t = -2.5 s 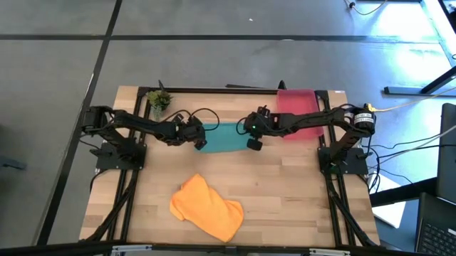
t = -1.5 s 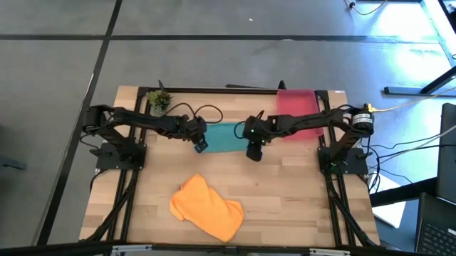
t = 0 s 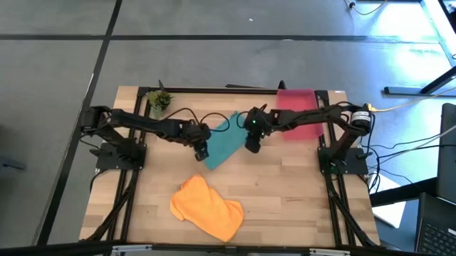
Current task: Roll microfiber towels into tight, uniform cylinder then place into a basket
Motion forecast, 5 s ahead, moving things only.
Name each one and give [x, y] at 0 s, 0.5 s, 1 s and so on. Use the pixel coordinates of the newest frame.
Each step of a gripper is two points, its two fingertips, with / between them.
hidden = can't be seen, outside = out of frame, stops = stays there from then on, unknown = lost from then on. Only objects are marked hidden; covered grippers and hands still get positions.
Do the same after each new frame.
teal microfiber towel: [226, 140] [226, 139] [226, 139] [226, 141] [226, 142] [226, 142] [225, 142] [225, 140] [225, 133] [225, 125] [226, 121]
robot's left gripper: [204, 140]/[205, 143] [201, 145]/[202, 148] [206, 154]/[207, 157] [212, 156]/[213, 159] [207, 147]/[208, 150] stops
robot's right gripper: [246, 140]/[248, 135] [243, 142]/[245, 137] [241, 131]/[243, 126] [243, 129]/[244, 123] [245, 162]/[243, 156] [241, 168]/[238, 162] [239, 169]/[236, 165] [236, 164]/[236, 163] [232, 144]/[232, 144] [236, 123]/[236, 123] [239, 116]/[239, 116]

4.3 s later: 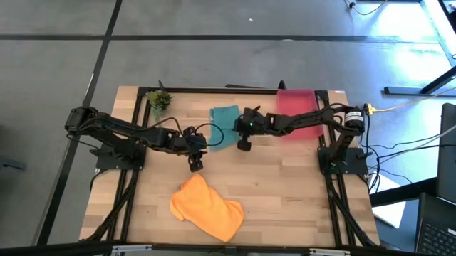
teal microfiber towel: [225, 127] [226, 122] [227, 120] [227, 120] [227, 121] [224, 139] [223, 145] stops
robot's left gripper: [206, 149]/[207, 152] [206, 149]/[207, 152] [206, 149]/[207, 152] [206, 149]/[207, 152] [206, 149]/[207, 152] [205, 150]/[206, 153] [204, 154]/[205, 158] [204, 170]/[204, 174] [208, 173]/[208, 177] [213, 164]/[213, 168] [214, 163]/[214, 166]
robot's right gripper: [233, 129]/[233, 129] [238, 118]/[238, 118] [238, 117]/[239, 116] [236, 120]/[238, 115] [239, 134]/[241, 129] [235, 154]/[237, 150] [234, 150]/[235, 145] [242, 172]/[240, 166] [241, 175]/[238, 167] [240, 173]/[236, 163] [239, 170]/[235, 160]

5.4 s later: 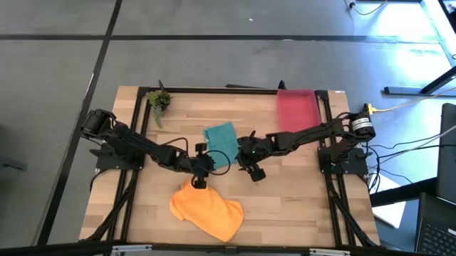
robot's left gripper: [215, 164]/[215, 169] [216, 164]/[216, 169] [216, 162]/[216, 167] [216, 162]/[216, 167] [214, 160]/[214, 165] [211, 159]/[212, 163] [210, 162]/[210, 162] [211, 164]/[211, 164] [210, 158]/[210, 158] [212, 165]/[212, 165] [217, 162]/[217, 162]
robot's right gripper: [239, 170]/[235, 160] [237, 166]/[233, 156] [236, 163]/[233, 153] [232, 159]/[231, 156] [229, 155]/[229, 154] [229, 155]/[229, 155] [231, 156]/[231, 155] [233, 162]/[233, 161] [232, 157]/[232, 157] stops

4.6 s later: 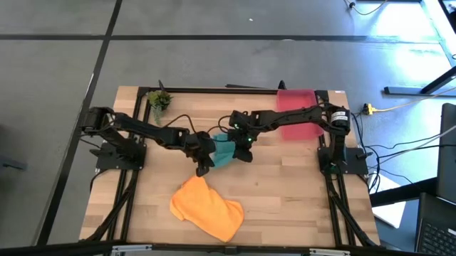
teal microfiber towel: [223, 149] [224, 150] [226, 150] [229, 149] [232, 150] [235, 147] [238, 148] [241, 150] stops
robot's left gripper: [214, 167]/[214, 167] [217, 159]/[217, 159] [218, 163]/[218, 163] [222, 164]/[222, 164] [225, 165]/[225, 165] [230, 161]/[230, 161] [231, 160]/[231, 160] [231, 158]/[231, 158] [230, 157]/[230, 157] [228, 157]/[228, 157] [231, 160]/[231, 160]
robot's right gripper: [234, 157]/[234, 157] [234, 157]/[234, 157] [236, 155]/[236, 155] [237, 153]/[237, 153] [239, 152]/[239, 152] [240, 148]/[240, 148] [240, 146]/[241, 146] [246, 151]/[246, 150] stops

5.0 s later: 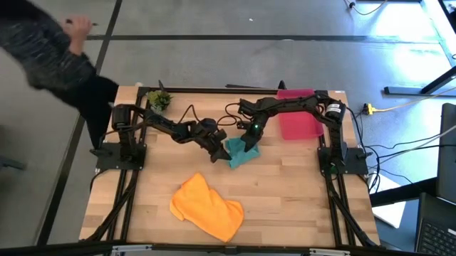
robot's right gripper: [246, 152]/[246, 152] [246, 150]/[246, 150] [245, 150]/[246, 149] [243, 150]/[246, 148] [243, 146]/[246, 144] [242, 136]/[245, 133] [245, 129]/[248, 125] [240, 150]/[241, 145] [244, 151]/[245, 146] stops

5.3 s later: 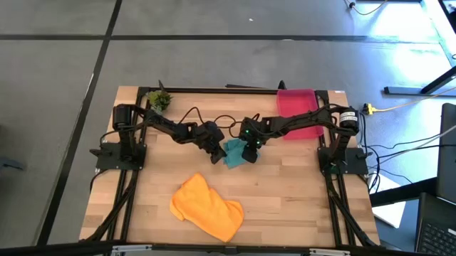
teal microfiber towel: [239, 151] [236, 150] [233, 148] [232, 148] [232, 148] [232, 148] [231, 148] [231, 148] [230, 154] [230, 159] [232, 158]
robot's left gripper: [226, 155]/[226, 156] [227, 146]/[227, 149] [221, 153]/[220, 157] [221, 152]/[221, 155] [222, 146]/[222, 150] [222, 146]/[222, 150] [222, 147]/[222, 150] [222, 147]/[222, 150] [222, 147]/[222, 150] [220, 153]/[220, 156] [220, 151]/[220, 154]
robot's right gripper: [244, 154]/[246, 149] [243, 153]/[246, 149] [232, 149]/[235, 145] [231, 140]/[234, 135] [239, 160]/[239, 153] [239, 163]/[238, 156] [240, 161]/[239, 154] [240, 158]/[239, 155] [240, 159]/[240, 159] [240, 168]/[240, 168] [240, 164]/[240, 164]

